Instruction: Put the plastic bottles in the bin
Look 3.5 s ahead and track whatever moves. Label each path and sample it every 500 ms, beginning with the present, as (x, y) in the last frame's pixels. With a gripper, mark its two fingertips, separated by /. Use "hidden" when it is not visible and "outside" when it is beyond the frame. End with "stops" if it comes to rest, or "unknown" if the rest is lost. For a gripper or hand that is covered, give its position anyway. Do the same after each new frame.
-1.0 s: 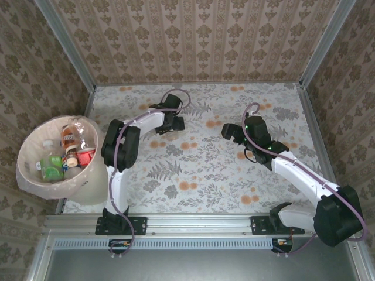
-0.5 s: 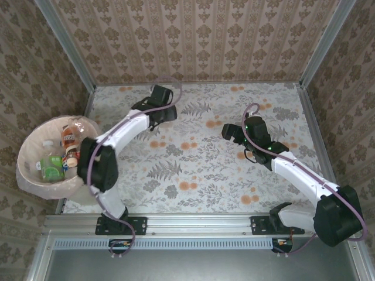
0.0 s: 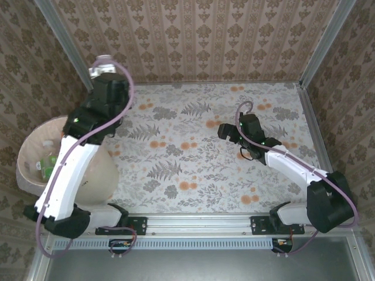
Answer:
clear plastic bottle with green label: hidden hidden hidden hidden (59, 159) (59, 159) (54, 159) (51, 159)
cream bin with plastic liner: (67, 160) (67, 160) (67, 160) (67, 160) (67, 160) (67, 160) (63, 160) (59, 160)
robot's left gripper: (103, 91)/(119, 89) (28, 141)/(42, 130) (34, 158)/(56, 137) (68, 125)/(93, 111) (115, 104)/(139, 100) (126, 118)/(148, 119) (115, 137)/(135, 136) (119, 133)/(139, 135)
robot's right gripper: (223, 129)/(242, 133) (218, 122)/(237, 126) (214, 116)/(232, 120) (220, 117)/(239, 120) (234, 123)/(255, 126) (250, 127)/(272, 131) (261, 134)/(282, 137) (252, 132)/(272, 132)

